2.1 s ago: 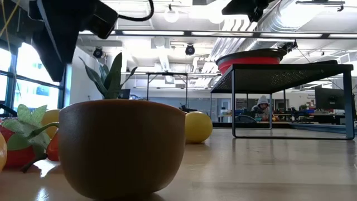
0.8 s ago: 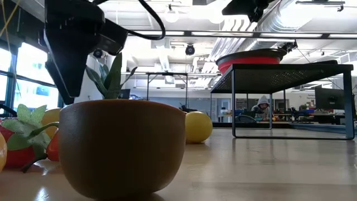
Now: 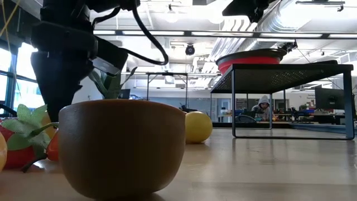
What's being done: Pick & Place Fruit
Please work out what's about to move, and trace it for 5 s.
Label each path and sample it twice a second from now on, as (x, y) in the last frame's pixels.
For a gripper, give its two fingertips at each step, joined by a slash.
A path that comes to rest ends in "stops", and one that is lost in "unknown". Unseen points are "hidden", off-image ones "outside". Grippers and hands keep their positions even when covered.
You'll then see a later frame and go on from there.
yellow lemon: (57, 124) (57, 124) hidden hidden (71, 125) hidden hidden hidden hidden hidden (104, 90)
robot's left gripper: (57, 127)/(57, 127) (54, 131)/(55, 132) (47, 138)/(48, 141) (58, 137)/(60, 141) (80, 135)/(87, 137) (76, 136)/(83, 138) (74, 137)/(80, 139) (75, 137)/(80, 138) (75, 137)/(80, 138) (75, 137)/(81, 138) (108, 99)/(113, 93)

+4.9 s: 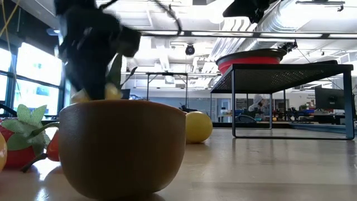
yellow lemon: (96, 97) (132, 62) (162, 32) (174, 25) (191, 22) (206, 22) (216, 33) (219, 38) (222, 43) (226, 49) (225, 51)
robot's left gripper: (98, 111)/(103, 108) (137, 65)/(143, 54) (170, 39)/(174, 29) (180, 25)/(182, 15) (196, 26)/(199, 17) (214, 29)/(217, 20) (223, 38)/(227, 30) (223, 39)/(228, 33) (231, 52)/(236, 46) (230, 56)/(235, 49) (230, 56)/(236, 48)
robot's right gripper: (222, 15)/(222, 15) (226, 19)/(226, 19) (225, 19)/(225, 19) (224, 26)/(224, 26) (231, 26)/(231, 26) (238, 16)/(238, 16) (245, 10)/(245, 10) stops

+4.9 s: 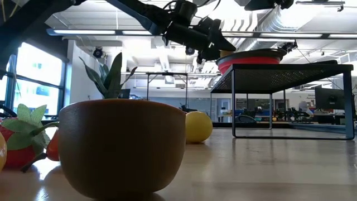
robot's left gripper: (230, 56)/(236, 48) (230, 54)/(236, 46) (231, 47)/(234, 41) (232, 44)/(233, 43) (233, 44)/(234, 43) (231, 46)/(232, 44) (213, 53)/(214, 52) (190, 36)/(191, 34) (161, 32)/(162, 30) (149, 25)/(149, 23) (144, 12)/(144, 10)
robot's right gripper: (245, 9)/(245, 9) (245, 9)/(245, 10) (245, 9)/(245, 9) (245, 9)/(245, 9) (245, 9)/(245, 9) (245, 9)/(245, 9) (245, 10)/(245, 10) (245, 10)/(245, 10) (242, 15)/(242, 15) (236, 18)/(236, 18) (233, 14)/(233, 14)

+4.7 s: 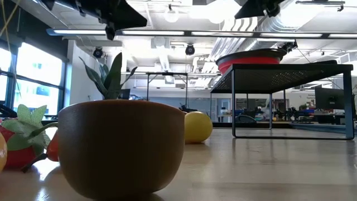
robot's left gripper: (147, 24)/(147, 22) (143, 12)/(142, 10) (139, 20)/(139, 18) (136, 23)/(136, 21) (135, 25)/(135, 24) (135, 26)/(134, 25) (135, 26)/(134, 25) (135, 25)/(134, 24) (130, 32)/(129, 32) (103, 11)/(102, 10) (100, 15)/(99, 14)
robot's right gripper: (235, 17)/(235, 17) (232, 13)/(232, 13) (227, 8)/(227, 8) outside outside outside (209, 22)/(209, 22) (197, 48)/(197, 49) (192, 87)/(192, 88) (189, 85)/(189, 85) (188, 85)/(187, 85)

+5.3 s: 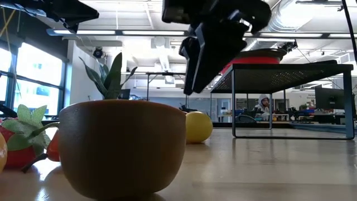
yellow lemon: (196, 127) (196, 127) (216, 127) (239, 128) (238, 127) (238, 126) (244, 126) (246, 126) (255, 127) (267, 127) (273, 127)
robot's right gripper: (193, 89)/(186, 91) (194, 111)/(185, 109) (202, 133)/(191, 128) (194, 115)/(188, 113) (206, 81)/(214, 87) (244, 84)/(246, 82) (241, 82)/(243, 80) (257, 79)/(256, 78) (258, 82)/(258, 82) (276, 103)/(276, 103) (295, 126)/(295, 126)

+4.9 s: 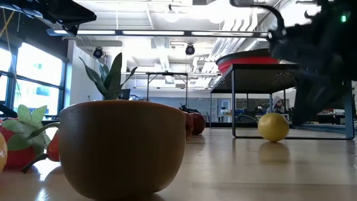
yellow lemon: (273, 127) (273, 127) (271, 127) (260, 127) (234, 127) (207, 127) (190, 127) stops
robot's right gripper: (293, 122)/(293, 122) (294, 125)/(294, 125) (284, 127)/(284, 127) (263, 129)/(263, 129) (238, 122)/(238, 122) (220, 113)/(220, 113) (188, 59)/(188, 59) (189, 54)/(189, 54) (186, 65)/(186, 65) (198, 83)/(198, 83) (185, 77)/(187, 81)

